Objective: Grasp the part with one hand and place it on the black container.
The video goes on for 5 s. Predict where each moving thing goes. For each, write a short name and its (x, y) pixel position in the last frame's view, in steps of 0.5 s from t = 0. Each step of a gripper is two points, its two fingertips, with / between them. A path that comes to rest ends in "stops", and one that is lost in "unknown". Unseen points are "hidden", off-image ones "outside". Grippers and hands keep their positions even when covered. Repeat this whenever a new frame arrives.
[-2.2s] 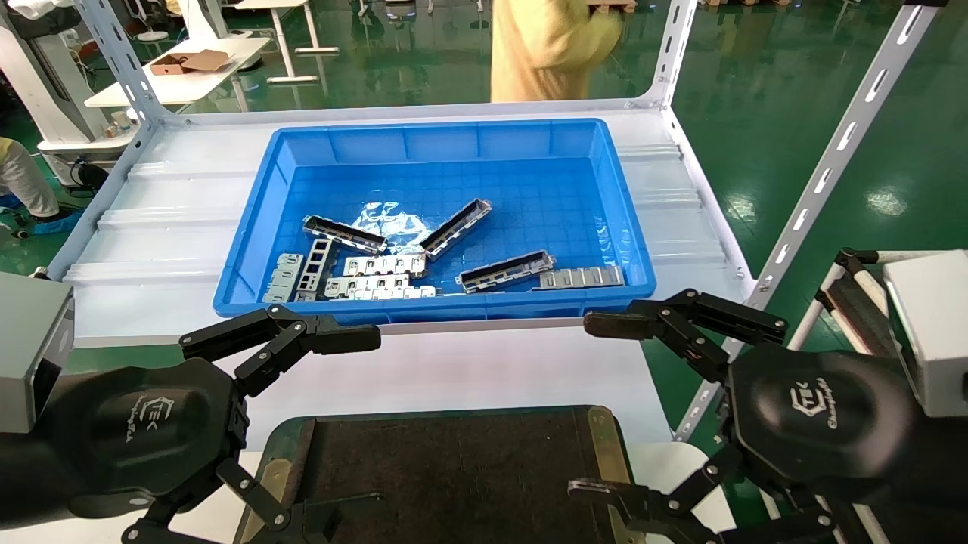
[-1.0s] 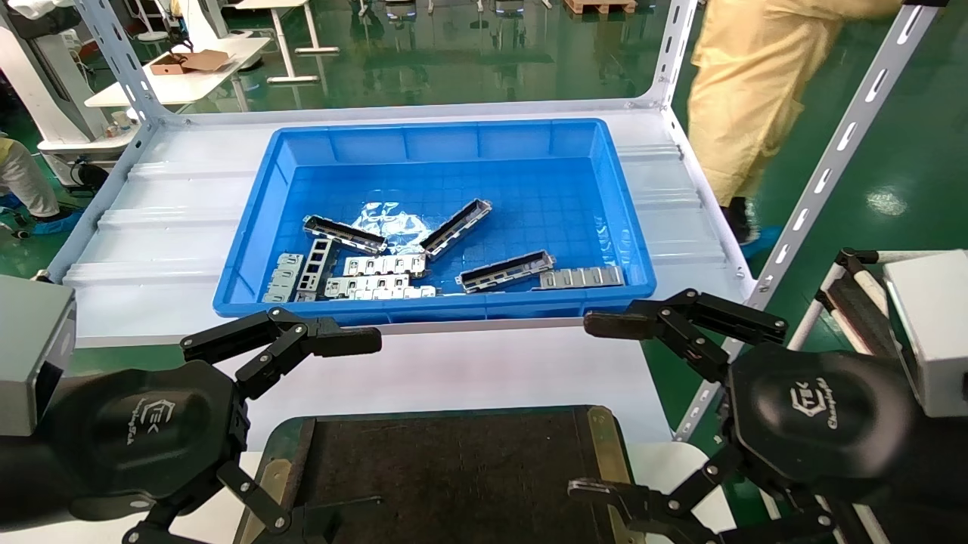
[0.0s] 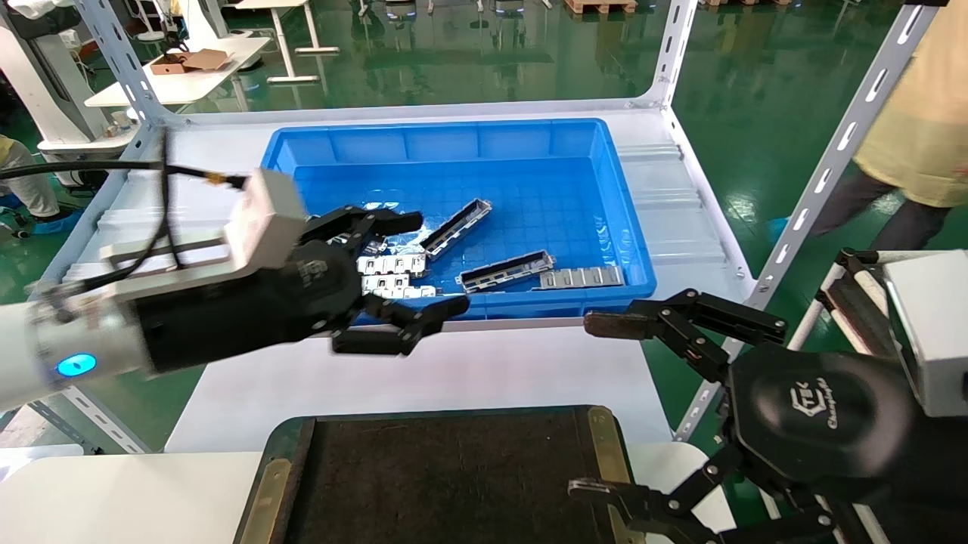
long silver metal part: (455, 228) (455, 228) (455, 228) (455, 228) (455, 228) (456, 225) (457, 216) (458, 190) (465, 144) (485, 163) (509, 253)
robot's left gripper: (454, 301)/(421, 233) (482, 249)/(445, 200) (490, 224)/(451, 185) (478, 229)/(437, 195) (473, 237)/(432, 207) (470, 236)/(439, 214) (460, 230)/(445, 220) (459, 192)/(448, 185) (463, 147)/(452, 138) (473, 172)/(462, 162) (488, 268)/(478, 255)
robot's right gripper: (633, 474)/(635, 345) (633, 474)/(635, 345) (633, 474)/(635, 345) (633, 474)/(635, 345) (632, 471)/(634, 346) (620, 452)/(623, 357) (609, 422)/(611, 379) (607, 405)/(608, 394) stops

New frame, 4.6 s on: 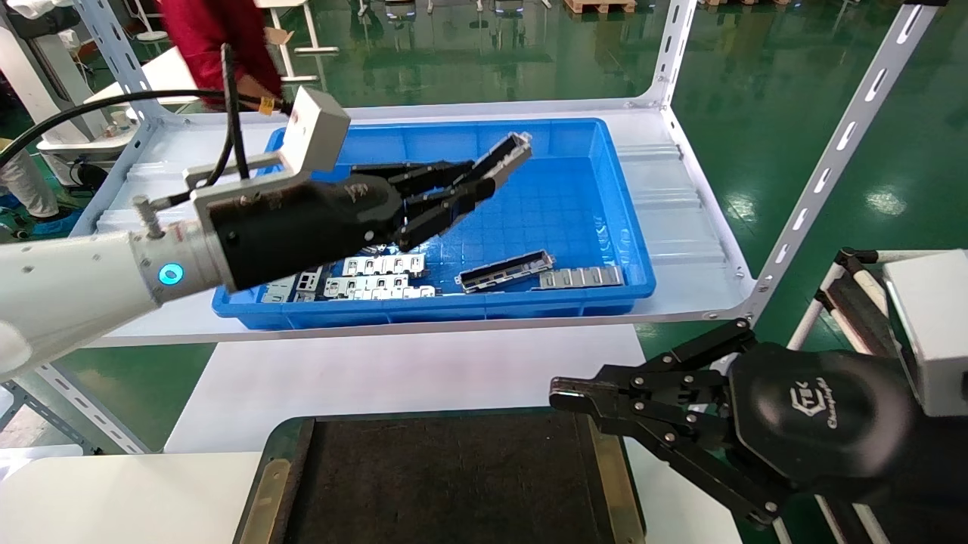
long silver metal part: (490, 169) (514, 274) (507, 440) (510, 479) (483, 468) (456, 458) (447, 455) (448, 458) (445, 463) stops
robot's left gripper: (475, 183)/(465, 172) (491, 302)/(482, 288) (498, 447)/(489, 432) (501, 485)/(491, 475) (469, 456)/(457, 451) (447, 453)/(434, 452) (451, 455)/(439, 454) (450, 462)/(438, 461) (447, 466)/(435, 465) (450, 463)/(430, 462) (455, 451)/(418, 444)
robot's right gripper: (607, 403)/(607, 397) (607, 403)/(607, 397) (607, 403)/(607, 397) (607, 403)/(607, 397) (607, 403)/(607, 397) (607, 403)/(607, 397) (607, 403)/(607, 397) (607, 403)/(607, 397) (607, 403)/(607, 397) (608, 414)/(609, 387) (615, 442)/(618, 365)

